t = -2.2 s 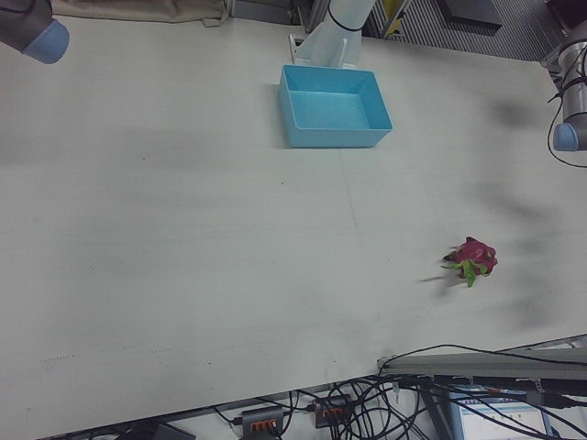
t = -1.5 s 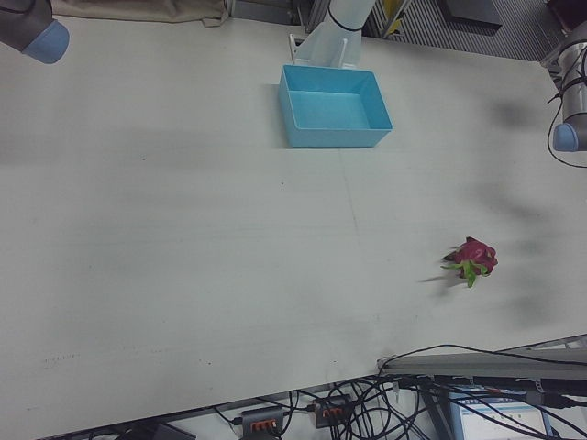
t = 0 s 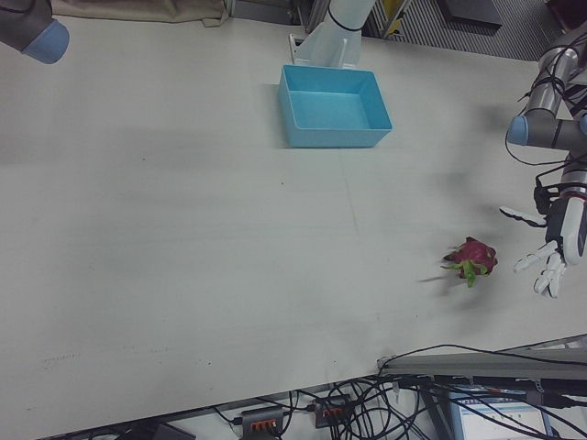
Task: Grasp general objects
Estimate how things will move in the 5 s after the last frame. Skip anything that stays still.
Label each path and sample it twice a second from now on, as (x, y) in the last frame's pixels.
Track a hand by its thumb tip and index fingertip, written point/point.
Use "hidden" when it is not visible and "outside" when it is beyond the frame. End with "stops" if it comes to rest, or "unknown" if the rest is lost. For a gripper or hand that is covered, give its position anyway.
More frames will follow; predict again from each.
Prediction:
white five-fingered robot hand: (501, 209)/(515, 269) (478, 204)/(494, 271) (466, 203)/(485, 276) (471, 208)/(491, 285) (474, 214)/(495, 293) (475, 220)/(494, 298) (470, 222)/(487, 298) (465, 225)/(480, 299) (460, 227)/(472, 299) (456, 230)/(473, 293) (453, 233)/(474, 287)

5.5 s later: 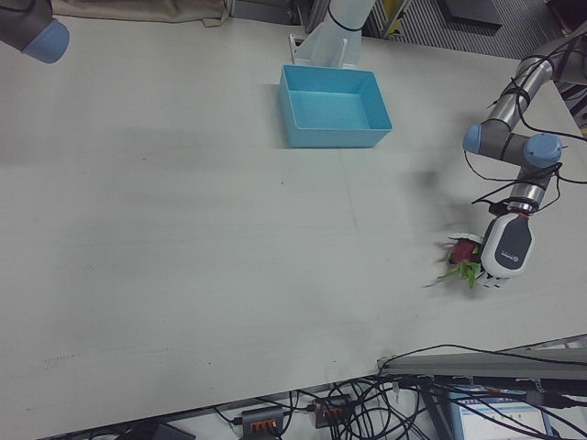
dragon fruit: (468, 258) (473, 233) (478, 208) (456, 170) (429, 130) (401, 90) (372, 66) (346, 54) (326, 85) (320, 96) (323, 94)
white five-fingered robot hand: (449, 236)/(475, 280) (456, 214)/(471, 257) (462, 192)/(467, 234) (445, 155)/(440, 196) (423, 115)/(409, 155) (401, 74)/(377, 114) (372, 52)/(350, 87) (349, 33)/(326, 65) (345, 31)/(310, 60) (354, 40)/(313, 79) (371, 55)/(328, 114)

